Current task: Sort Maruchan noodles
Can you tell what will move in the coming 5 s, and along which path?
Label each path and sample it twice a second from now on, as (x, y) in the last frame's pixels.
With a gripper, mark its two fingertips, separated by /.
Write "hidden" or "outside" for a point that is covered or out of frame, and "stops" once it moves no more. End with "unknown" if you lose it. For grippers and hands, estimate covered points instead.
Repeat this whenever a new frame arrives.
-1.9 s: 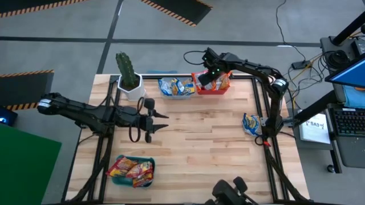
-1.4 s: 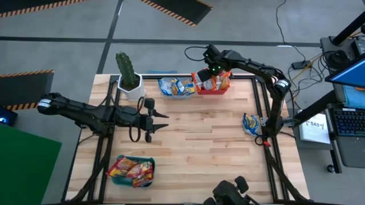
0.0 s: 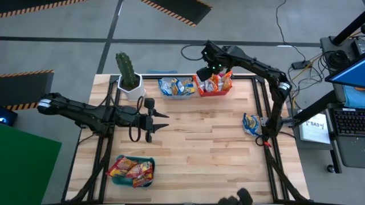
blue noodle packet: (252, 125) (252, 125) (250, 124) (248, 124) (232, 123) (229, 123) (205, 122) (203, 121) (202, 122) (200, 122) (199, 123)
robot's left gripper: (169, 117)/(168, 124) (169, 117)/(168, 123) (169, 117)/(169, 123) (169, 117)/(169, 123) (169, 117)/(169, 123) (168, 118)/(169, 124) (169, 118)/(169, 124) (177, 122)/(178, 128) (187, 128)/(188, 134) (190, 131)/(191, 136) (191, 129)/(192, 133)
robot's right gripper: (206, 75)/(210, 72) (202, 116)/(204, 112) (248, 127)/(250, 125) (245, 122)/(247, 121) (216, 116)/(217, 115) (231, 118)/(232, 117) (201, 120)/(202, 118) (215, 117)/(216, 116) (205, 132)/(205, 131) (204, 129)/(205, 128) (206, 126)/(206, 125)

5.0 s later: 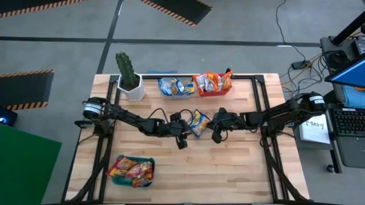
blue noodle packet: (199, 123) (199, 123) (199, 123) (199, 123) (197, 123) (197, 123) (196, 123) (196, 123) (195, 123) (195, 123) (190, 117)
robot's left gripper: (191, 129)/(192, 133) (190, 127)/(190, 129) (188, 127)/(189, 129) (188, 127)/(189, 129) (188, 127)/(189, 129) (188, 127)/(189, 129) (188, 127)/(189, 129) (188, 127)/(189, 129) (188, 127)/(189, 129) (188, 128)/(189, 130) (182, 126)/(182, 129)
robot's right gripper: (206, 126)/(206, 125) (210, 118)/(210, 117) (213, 120)/(217, 117) (212, 119)/(217, 116) (204, 120)/(208, 118) (202, 117)/(206, 115) (202, 120)/(206, 119) (196, 122)/(199, 121) (194, 122)/(197, 121) (195, 121)/(195, 121) (193, 115)/(193, 115)

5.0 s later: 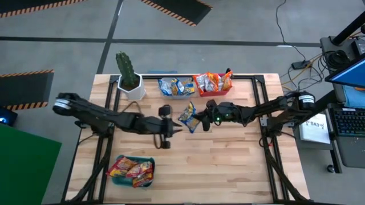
blue noodle packet: (190, 117) (182, 104) (173, 85) (170, 82) (169, 83) (169, 85) (169, 86) (169, 87) stops
robot's left gripper: (182, 126)/(182, 129) (166, 119)/(166, 122) (158, 112)/(159, 115) (152, 111)/(153, 113) stops
robot's right gripper: (193, 115)/(193, 115) (186, 103)/(186, 103) (176, 87)/(177, 87) (170, 79)/(170, 78) (167, 84)/(168, 83) (168, 88)/(168, 88) (167, 90)/(169, 87) (166, 85)/(169, 81) (163, 77)/(164, 77) (167, 83)/(167, 83) (164, 82)/(164, 82)

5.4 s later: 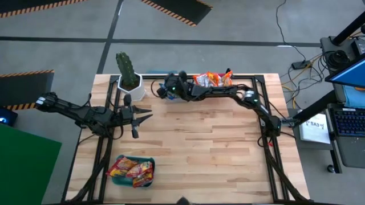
robot's left gripper: (152, 111)/(153, 114) (143, 117)/(143, 119) (144, 115)/(144, 117) (147, 120)/(148, 122) (143, 117)/(143, 119) (141, 119)/(141, 121) (144, 123)/(144, 125) stops
robot's right gripper: (165, 79)/(165, 79) (180, 116)/(180, 116) (206, 113)/(206, 113) (219, 120)/(219, 120) (229, 122)/(229, 122) stops

